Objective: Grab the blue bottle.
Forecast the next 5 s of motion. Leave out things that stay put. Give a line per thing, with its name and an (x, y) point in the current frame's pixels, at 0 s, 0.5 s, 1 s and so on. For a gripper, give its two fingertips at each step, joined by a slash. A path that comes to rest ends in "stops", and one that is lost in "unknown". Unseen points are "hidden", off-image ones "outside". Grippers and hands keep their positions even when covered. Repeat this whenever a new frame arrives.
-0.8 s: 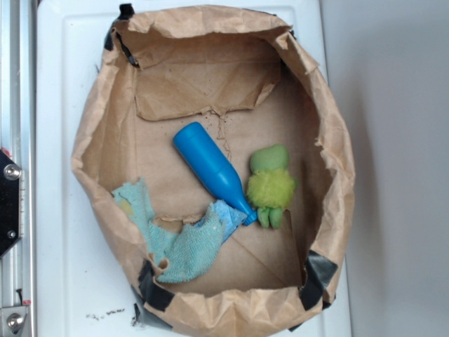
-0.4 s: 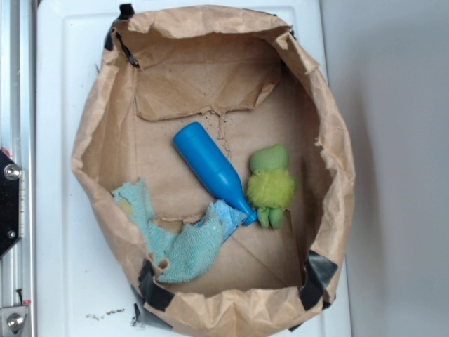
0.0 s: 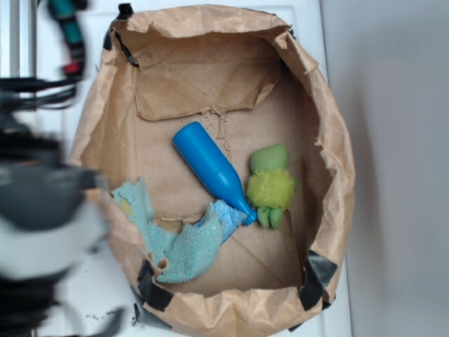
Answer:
blue plastic bottle: (212, 170) (212, 170) (212, 170) (212, 170) (212, 170) (212, 170) (208, 175) (202, 185) (202, 183) (203, 181) (204, 180)
black robot gripper: outside (88, 235)/(172, 172) (141, 205)/(222, 153) (173, 189)/(248, 144) (167, 192)/(233, 147) (171, 194)/(232, 150) (173, 196)/(228, 156) (166, 200)/(215, 166) (181, 196)/(213, 167) (189, 194)/(213, 166) (191, 193)/(214, 165)

